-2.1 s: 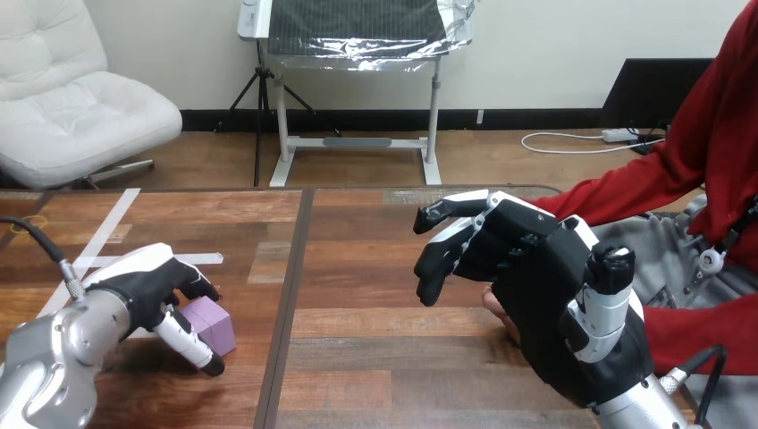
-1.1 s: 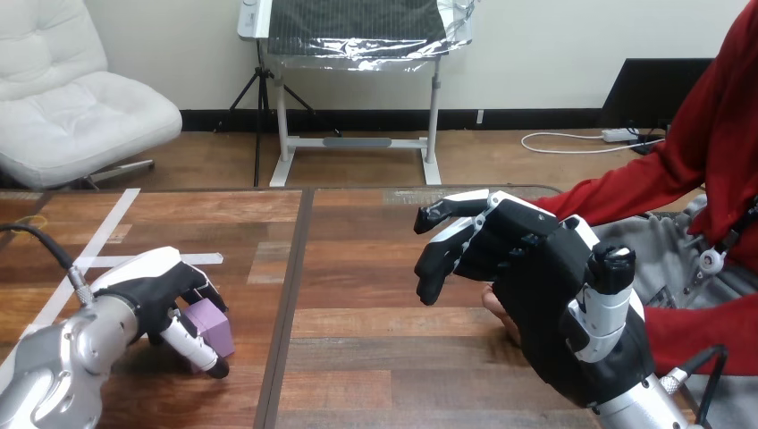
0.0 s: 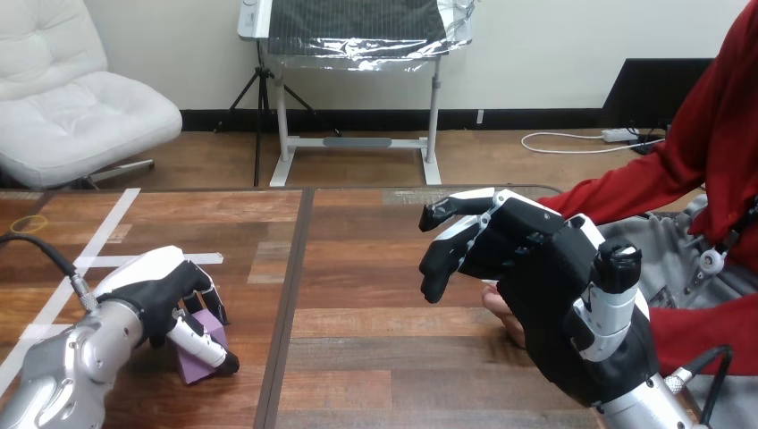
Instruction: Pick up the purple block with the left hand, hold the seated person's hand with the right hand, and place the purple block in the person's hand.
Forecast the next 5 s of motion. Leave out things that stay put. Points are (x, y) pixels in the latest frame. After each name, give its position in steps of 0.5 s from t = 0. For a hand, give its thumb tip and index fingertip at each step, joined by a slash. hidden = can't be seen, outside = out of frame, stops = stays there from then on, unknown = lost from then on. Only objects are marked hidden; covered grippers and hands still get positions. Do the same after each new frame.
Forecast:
purple block: (199, 346) (200, 343) (204, 336) (211, 328) (218, 319) (225, 307) (233, 293) (233, 285) (231, 278) (229, 273) (226, 273)
left robot hand: (233, 365)/(226, 324) (235, 361)/(227, 319) (240, 355)/(231, 313) (247, 348)/(238, 304) (254, 341)/(245, 296) (264, 331)/(254, 283) (274, 320)/(263, 268) (275, 312)/(263, 260) (274, 306)/(260, 252) (272, 301)/(258, 247) (268, 302)/(254, 247)
right robot hand: (621, 251)/(424, 226) (620, 251)/(424, 226) (590, 245)/(432, 217) (542, 234)/(445, 201) (493, 224)/(458, 185) (495, 233)/(481, 173) (510, 246)/(505, 163) (520, 258)/(517, 172) (529, 269)/(525, 185) (539, 282)/(535, 202) (553, 307)/(548, 235)
human hand on the left: (483, 281)/(486, 300) (483, 281)/(486, 300) (483, 283)/(486, 302) (484, 287)/(487, 305) (484, 291)/(488, 308) (483, 293)/(487, 310) (480, 296)/(485, 311) (479, 297)/(484, 312) stops

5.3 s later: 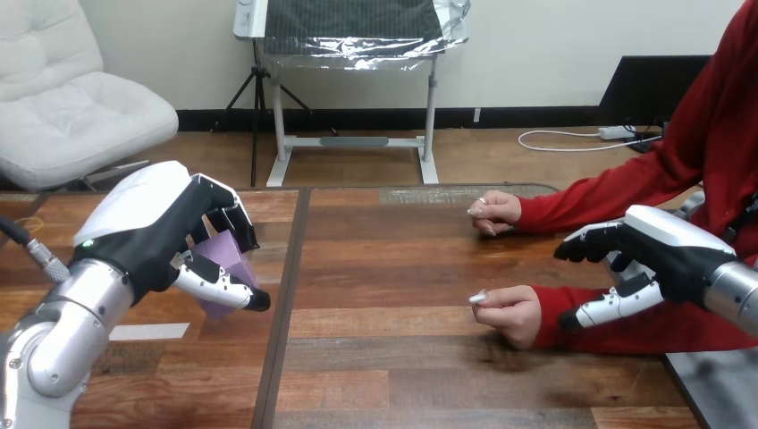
right robot hand: (561, 321)/(557, 255) (567, 333)/(557, 262) (578, 339)/(560, 258) (580, 346)/(558, 266) (583, 353)/(556, 273) (585, 360)/(554, 281) (565, 356)/(542, 281) (549, 352)/(533, 281) (542, 350)/(533, 281) (541, 348)/(538, 280) (541, 347)/(541, 278)
human hand on the left: (473, 300)/(480, 314) (473, 300)/(480, 314) (473, 300)/(480, 314) (471, 301)/(478, 315) (470, 302)/(477, 316) (469, 303)/(476, 316) (467, 304)/(475, 317) (464, 305)/(473, 318) (461, 306)/(470, 319) (457, 309)/(466, 321) (458, 296)/(465, 312)

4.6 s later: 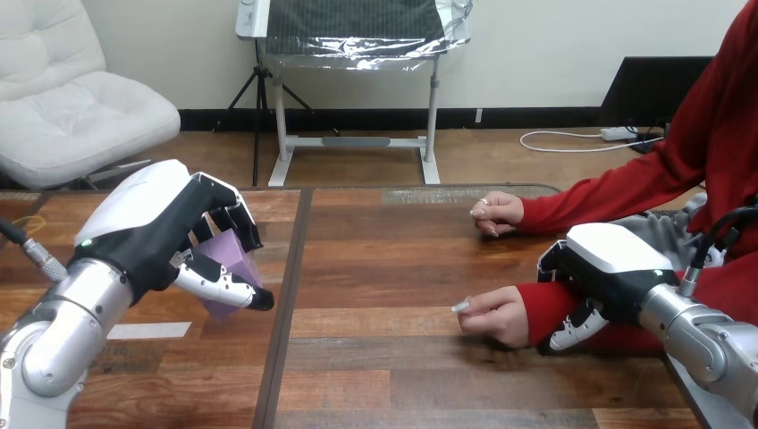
purple block: (229, 274) (229, 274) (227, 274) (227, 274) (231, 269) (236, 261) (244, 252) (260, 239) (278, 233) (296, 223) (320, 205)
left robot hand: (270, 301)/(256, 247) (269, 301)/(256, 248) (268, 300)/(255, 247) (268, 300)/(255, 247) (272, 295)/(258, 242) (279, 287)/(263, 234) (288, 277)/(271, 224) (305, 261)/(284, 210) (327, 250)/(300, 201) (344, 239)/(315, 194) (366, 216)/(335, 171)
right robot hand: (541, 348)/(539, 280) (541, 347)/(541, 277) (539, 347)/(544, 277) (538, 351)/(545, 279) (534, 343)/(544, 270) (529, 328)/(541, 254) (522, 315)/(537, 239) (512, 307)/(525, 230) (502, 302)/(517, 224) (490, 296)/(506, 219) (474, 291)/(490, 213)
human hand on the left: (456, 309)/(465, 321) (458, 293)/(465, 309) (461, 282)/(467, 302) (462, 281)/(467, 301) (461, 271)/(465, 292) (459, 254)/(460, 276) (454, 237)/(450, 264) (445, 221)/(425, 258) (437, 211)/(406, 262) (428, 206)/(392, 264) (414, 201)/(375, 261)

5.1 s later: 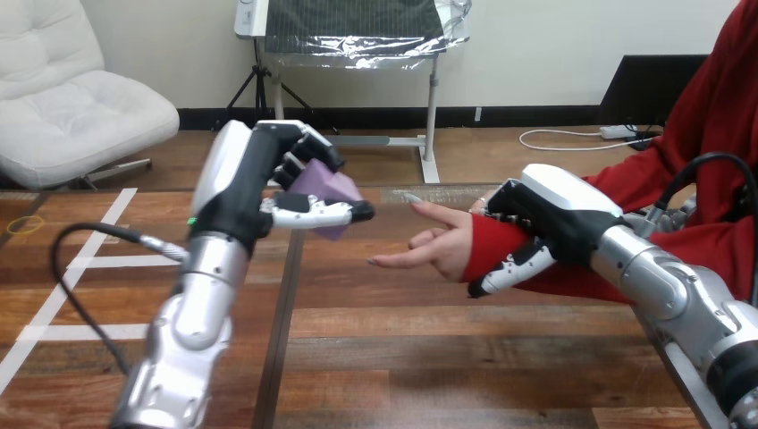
purple block: (324, 200) (354, 205) (378, 208) (381, 207) (385, 207) (389, 209) (391, 210) (388, 205) (387, 200) (385, 195) (389, 209)
left robot hand: (371, 211)/(340, 166) (397, 212)/(366, 171) (419, 212)/(387, 175) (422, 208)/(390, 172) (426, 205)/(393, 170) (430, 206)/(396, 171) (432, 207)/(399, 173) (448, 199)/(416, 160) (410, 177)/(398, 151) (372, 155)/(381, 143) (342, 165)/(347, 178)
right robot hand: (470, 290)/(487, 212) (456, 287)/(472, 208) (445, 284)/(461, 204) (445, 283)/(461, 202) (445, 282)/(462, 201) (448, 282)/(466, 201) (451, 283)/(469, 201) (449, 280)/(468, 198) (438, 272)/(461, 194) (427, 265)/(455, 189) (429, 268)/(451, 200)
human hand on the left: (411, 200)/(371, 261) (399, 190)/(368, 252) (390, 182)/(367, 244) (392, 180)/(373, 242) (394, 178)/(378, 241) (397, 179)/(382, 241) (399, 181)/(385, 242) (402, 178)/(385, 241) (399, 173)/(382, 234) (396, 169)/(378, 227) (402, 184)/(382, 240)

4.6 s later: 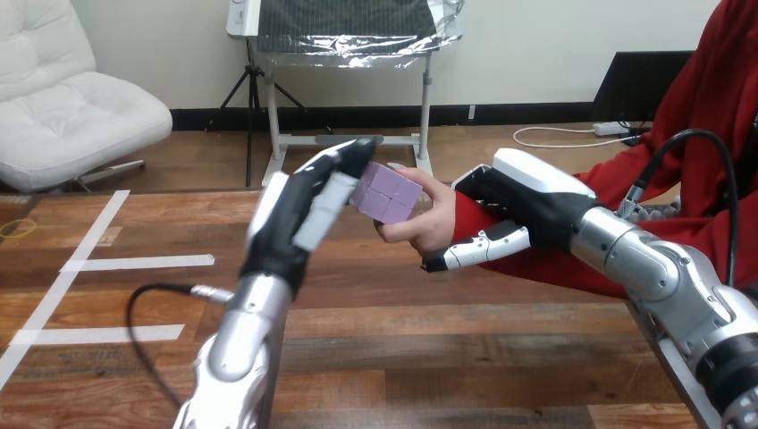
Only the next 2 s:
purple block: (385, 194) (390, 213) (405, 234) (427, 256) (450, 278)
left robot hand: (365, 150)/(378, 141) (337, 169)/(340, 188) (322, 196)/(321, 225) (315, 229)/(315, 257) (308, 262)/(309, 288)
right robot hand: (425, 263)/(454, 188) (429, 269)/(450, 203) (438, 263)/(451, 198) (451, 249)/(453, 180) (463, 234)/(456, 162)
human hand on the left: (396, 168)/(378, 225) (403, 188)/(383, 244) (419, 209)/(399, 264) (440, 232)/(422, 287) (462, 254)/(445, 309)

